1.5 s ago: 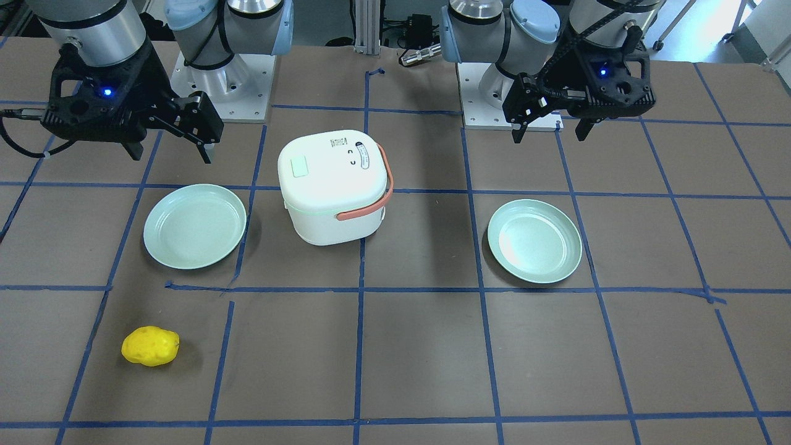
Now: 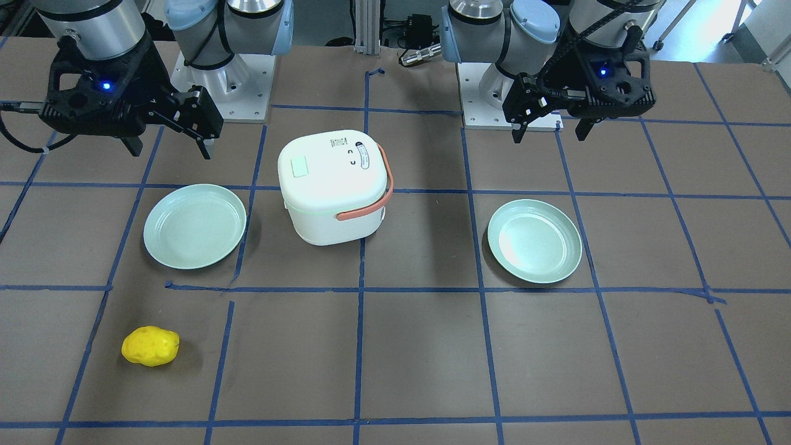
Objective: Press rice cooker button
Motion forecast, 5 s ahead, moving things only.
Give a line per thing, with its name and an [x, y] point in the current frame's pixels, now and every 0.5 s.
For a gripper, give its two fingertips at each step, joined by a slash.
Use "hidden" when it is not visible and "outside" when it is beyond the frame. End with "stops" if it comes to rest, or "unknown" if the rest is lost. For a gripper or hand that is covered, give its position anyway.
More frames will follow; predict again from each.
robot's right gripper: [199, 145]/[132, 138] [198, 144]/[149, 140] [218, 137]/[218, 137] [255, 138]/[255, 138] [275, 143]/[275, 143] [285, 150]/[285, 150] [290, 156]/[290, 156] [291, 158]/[291, 158] [291, 161]/[291, 161] [288, 156]/[288, 156] [273, 139]/[249, 139]

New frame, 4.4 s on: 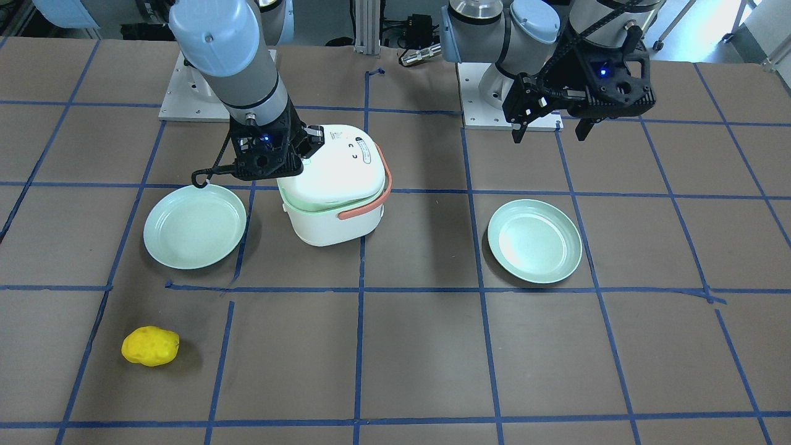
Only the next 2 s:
robot's right gripper: [289, 159]/[289, 159] [278, 140]/[263, 140] [236, 143]/[172, 138] [179, 153]/[110, 146] [173, 153]/[103, 146]

